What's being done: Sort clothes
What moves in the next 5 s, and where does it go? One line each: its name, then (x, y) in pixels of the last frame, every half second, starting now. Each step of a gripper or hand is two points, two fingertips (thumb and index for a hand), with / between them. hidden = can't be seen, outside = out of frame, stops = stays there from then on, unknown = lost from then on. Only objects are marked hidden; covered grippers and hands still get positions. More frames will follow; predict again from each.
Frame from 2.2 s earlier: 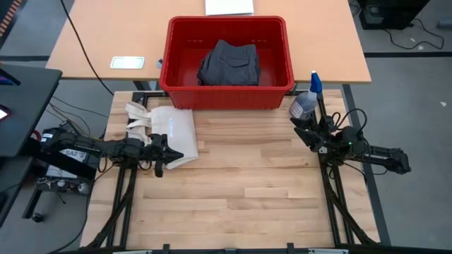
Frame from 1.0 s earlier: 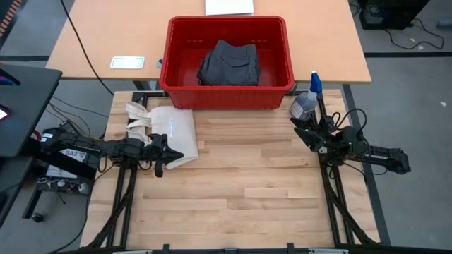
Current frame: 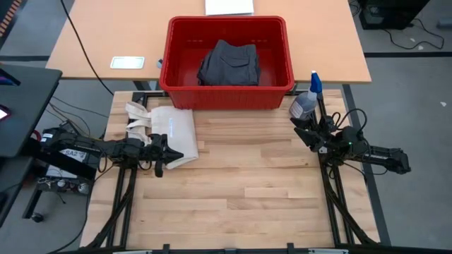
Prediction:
robot's left gripper: (184, 156)/(184, 156) (184, 156)/(184, 156) (179, 148)/(179, 148) (174, 134)/(174, 134) (165, 118)/(165, 118) (157, 112)/(157, 112) (174, 117)/(174, 117) stops
robot's right gripper: (294, 128)/(290, 118) (294, 128)/(290, 118) (294, 128)/(290, 118) (312, 105)/(306, 102) (320, 97)/(313, 97) (318, 96)/(310, 98) (302, 88)/(299, 92) (284, 79)/(287, 82) (275, 78)/(278, 83) (272, 78)/(273, 85) (272, 78)/(273, 84)

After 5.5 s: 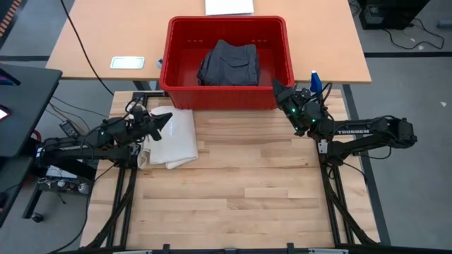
robot's left gripper: (173, 114)/(173, 114) (173, 114)/(173, 114) (173, 114)/(173, 114) (172, 113)/(172, 113) (172, 111)/(172, 111) (175, 95)/(175, 95) (199, 79)/(199, 79) (210, 67)/(212, 66) (212, 70)/(219, 70) (207, 72)/(214, 73) (210, 69)/(216, 70)
robot's right gripper: (272, 78)/(273, 84) (271, 74)/(273, 79) (258, 65)/(264, 63) (256, 65)/(262, 63) (250, 58)/(258, 53) (235, 51)/(244, 43) (243, 45)/(251, 38) (243, 56)/(253, 52) (243, 71)/(254, 70) (247, 79)/(259, 81) (241, 75)/(249, 78)

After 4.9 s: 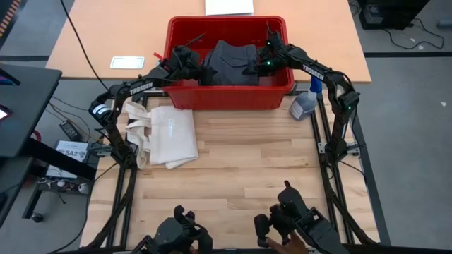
hand on the left: (195, 248)/(185, 226) (194, 248)/(186, 225) (193, 246)/(185, 223) (192, 245)/(185, 223) (194, 244)/(188, 224) (198, 243)/(192, 226) (201, 242)/(196, 227) (209, 237)/(202, 224) (203, 233)/(194, 218) (198, 235)/(188, 221) (195, 235)/(183, 221)
hand on the right: (266, 240)/(286, 226) (272, 240)/(291, 226) (270, 236)/(291, 226) (265, 227)/(288, 224) (265, 223)/(286, 222) (267, 222)/(286, 221) (269, 222)/(285, 220) (270, 222)/(285, 220) (268, 224)/(285, 221) (265, 226)/(282, 223) (269, 231)/(282, 225)
robot's left gripper: (210, 70)/(216, 71) (213, 71)/(218, 72) (211, 67)/(216, 68) (212, 68)/(217, 70) (213, 69)/(217, 71) (215, 59)/(219, 63) (221, 65)/(228, 74) (227, 68)/(235, 78) (219, 68)/(227, 76) (220, 64)/(227, 74) (211, 62)/(214, 66)
robot's right gripper: (241, 73)/(251, 75) (247, 77)/(254, 78) (253, 75)/(263, 78) (254, 74)/(265, 81) (250, 76)/(257, 80) (245, 52)/(245, 53) (245, 51)/(245, 52) (245, 52)/(245, 54) (243, 48)/(243, 49) (242, 42)/(242, 44) (239, 45)/(238, 47)

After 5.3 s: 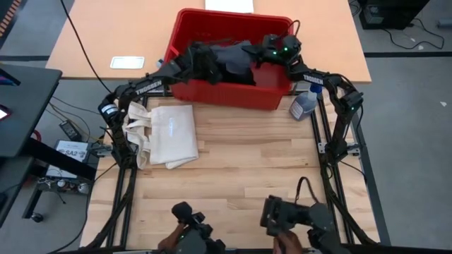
folded grey shorts: (223, 59) (218, 64) (217, 55) (221, 48) (226, 49) (225, 57) (227, 87) (227, 116) (229, 139) (231, 148) (220, 180)
hand on the left: (194, 233)/(182, 220) (186, 232)/(174, 219) (183, 240)/(172, 223) (179, 244)/(167, 226) outside outside outside outside outside outside outside
hand on the right: (276, 236)/(285, 228) (284, 216)/(300, 223) outside outside outside outside outside outside outside outside outside
robot's left gripper: (210, 57)/(210, 57) (207, 52)/(208, 52) (211, 38)/(212, 38) (211, 28)/(212, 29) (219, 30)/(219, 31) (210, 49)/(210, 49) (213, 85)/(213, 86) (222, 126)/(222, 127) (218, 124)/(218, 124) (215, 157)/(215, 158) (206, 186)/(204, 196)
robot's right gripper: (243, 47)/(242, 50) (254, 39)/(252, 40) (241, 53)/(245, 42) (239, 79)/(240, 69) (214, 84)/(218, 77) (227, 66)/(232, 59) (239, 94)/(242, 86) (242, 133)/(246, 126) (244, 130)/(249, 122) (255, 155)/(256, 146) (266, 173)/(267, 164)

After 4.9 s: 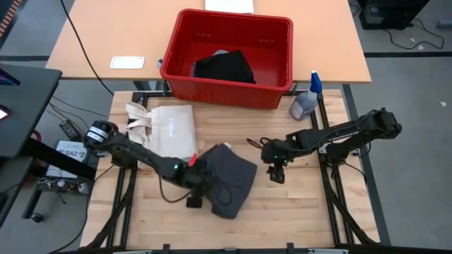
hand on the right: outside outside outside outside outside outside (251, 207)/(272, 194) (251, 213)/(271, 198) (249, 216)/(267, 201) (246, 219)/(264, 204) (244, 221)/(261, 205)
robot's left gripper: (207, 183)/(206, 190) (195, 181)/(190, 198) (195, 134)/(198, 151) (201, 78)/(211, 91) (204, 60)/(213, 66) (205, 52)/(213, 57) (204, 66)/(211, 71) (201, 71)/(209, 76) stops
robot's right gripper: (266, 173)/(267, 164) (264, 172)/(266, 164) (243, 119)/(248, 112) (246, 59)/(252, 54) (238, 47)/(243, 41) (231, 44)/(237, 40) (233, 56)/(243, 53) (233, 66)/(243, 64) (220, 66)/(224, 63) (219, 68)/(226, 63) (224, 69)/(226, 68)

